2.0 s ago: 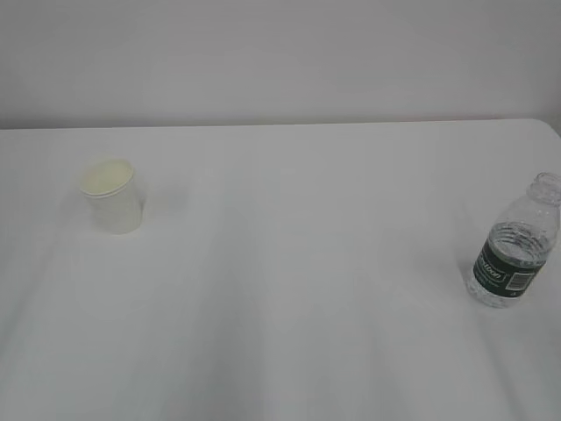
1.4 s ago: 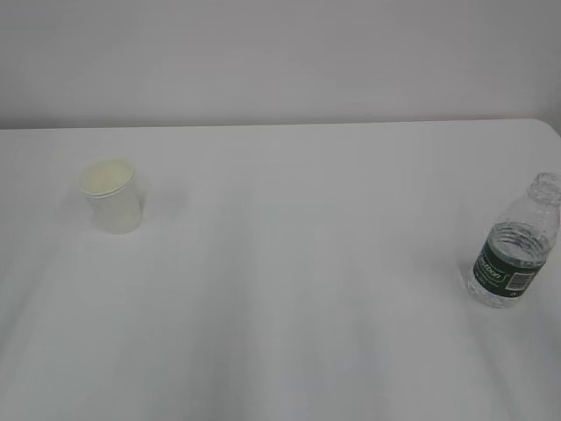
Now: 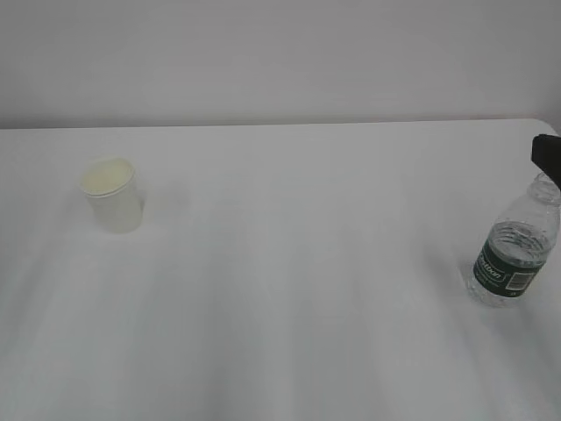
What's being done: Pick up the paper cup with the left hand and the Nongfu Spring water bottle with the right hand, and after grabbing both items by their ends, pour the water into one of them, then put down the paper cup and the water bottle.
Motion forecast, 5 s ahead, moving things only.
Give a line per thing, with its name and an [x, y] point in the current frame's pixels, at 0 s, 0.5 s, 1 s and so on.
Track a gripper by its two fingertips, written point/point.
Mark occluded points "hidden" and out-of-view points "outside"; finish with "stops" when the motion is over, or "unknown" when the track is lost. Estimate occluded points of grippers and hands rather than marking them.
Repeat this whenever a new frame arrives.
robot's left gripper: outside outside/[20, 206] outside/[43, 279] [1, 298]/[43, 306] [6, 288]/[48, 297] outside/[40, 278] [2, 279]/[46, 285] [14, 311]/[57, 318] [14, 305]/[56, 306] [37, 267]/[78, 266] [38, 264]/[80, 266]
robot's right gripper: [539, 146]/outside [528, 168]/outside [528, 219]/outside [535, 271]/outside [525, 269]/outside [510, 271]/outside [509, 271]/outside [521, 264]/outside [527, 267]/outside [511, 312]/outside [507, 302]/outside

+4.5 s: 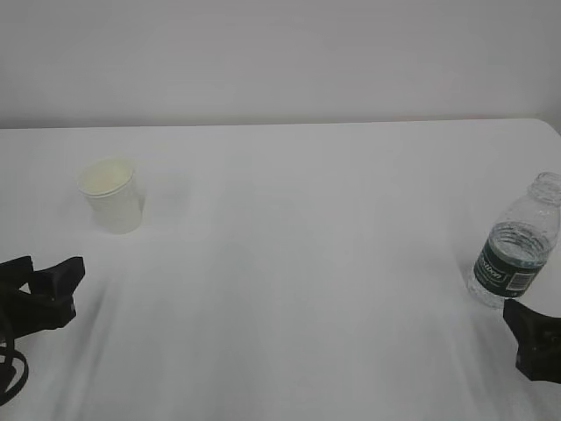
clear water bottle with green label: [515, 244] [515, 244] [515, 244] [514, 243] [510, 240] [507, 238] [505, 236] [503, 234] [501, 227] [500, 221] [495, 217]
robot's right gripper: [511, 311]/outside [508, 303]/outside [497, 304]/[551, 299] [486, 293]/[539, 288] [480, 272]/[532, 268] [469, 265]/[519, 262] [461, 255]/[510, 252] [463, 250]/[507, 248] [469, 254]/[506, 252] [469, 253]/[506, 249] [455, 226]/[493, 217]

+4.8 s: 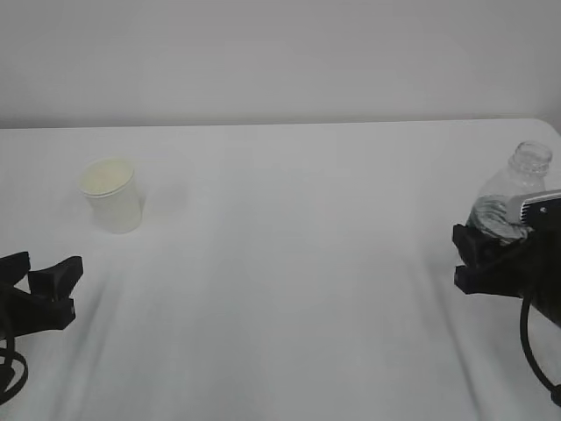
clear water bottle with green label: [499, 217] [490, 217] [484, 217] stops
robot's left gripper: [34, 263]/[77, 266] [34, 263]/[75, 266] [36, 263]/[73, 265] [32, 276]/[74, 279] [43, 238]/[82, 242] [64, 222]/[104, 226] [70, 229]/[113, 233] [81, 223]/[122, 228] [87, 204]/[127, 208] [110, 199]/[147, 204] [111, 195]/[145, 199]
robot's right gripper: [459, 235]/[497, 228] [442, 228]/[478, 216] [439, 237]/[474, 224] stops

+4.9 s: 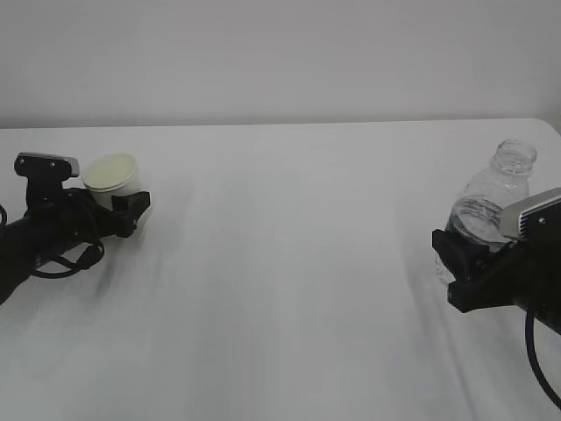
white paper cup: [117, 190] [121, 191] [127, 191] [143, 193] [161, 211] [179, 236] [217, 268] [262, 291] [268, 287] [269, 287] [279, 295]
clear water bottle with green label: [482, 218] [481, 218] [481, 218] [476, 220] [468, 225] [458, 233] [446, 241] [434, 241] [409, 224] [380, 204] [368, 205]
robot's left gripper: [110, 195]/[146, 199] [115, 194]/[145, 198] [128, 198]/[156, 205] [145, 190]/[171, 201] [173, 214]/[192, 231] [188, 236]/[200, 260] [233, 267]/[240, 300] [281, 297]/[286, 336] [281, 285]/[288, 323] [281, 285]/[288, 323] [297, 299]/[303, 340]
robot's right gripper: [437, 238]/[473, 225] [438, 239]/[473, 224] [438, 239]/[473, 224] [433, 241]/[467, 225] [425, 245]/[459, 228] [416, 251]/[448, 231] [403, 262]/[432, 237] [394, 266]/[420, 238] [374, 247]/[398, 218] [350, 229]/[372, 199] [339, 235]/[358, 204]

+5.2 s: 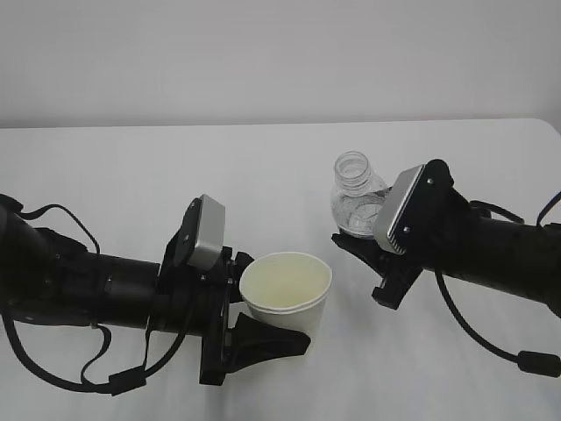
white paper cup: [286, 300] [286, 298] [286, 296] [286, 293] [292, 293] [301, 295] [301, 295] [301, 302] stops
clear water bottle with green label: [361, 208] [360, 207] [356, 195] [351, 184] [346, 183] [340, 187] [338, 185] [339, 179] stops
robot's left gripper: [298, 299]/[304, 341] [298, 298]/[305, 338] [298, 297]/[304, 339] [299, 292]/[305, 335] [312, 300]/[317, 346] [313, 293]/[320, 338] [313, 292]/[320, 337] [314, 300]/[319, 347] stops
robot's right gripper: [339, 235]/[356, 202] [338, 232]/[353, 196] [337, 214]/[352, 177] [335, 195]/[348, 157] [330, 195]/[340, 157] [323, 196]/[329, 156] [320, 187]/[325, 148] [323, 174]/[328, 136] [323, 168]/[327, 130] stops

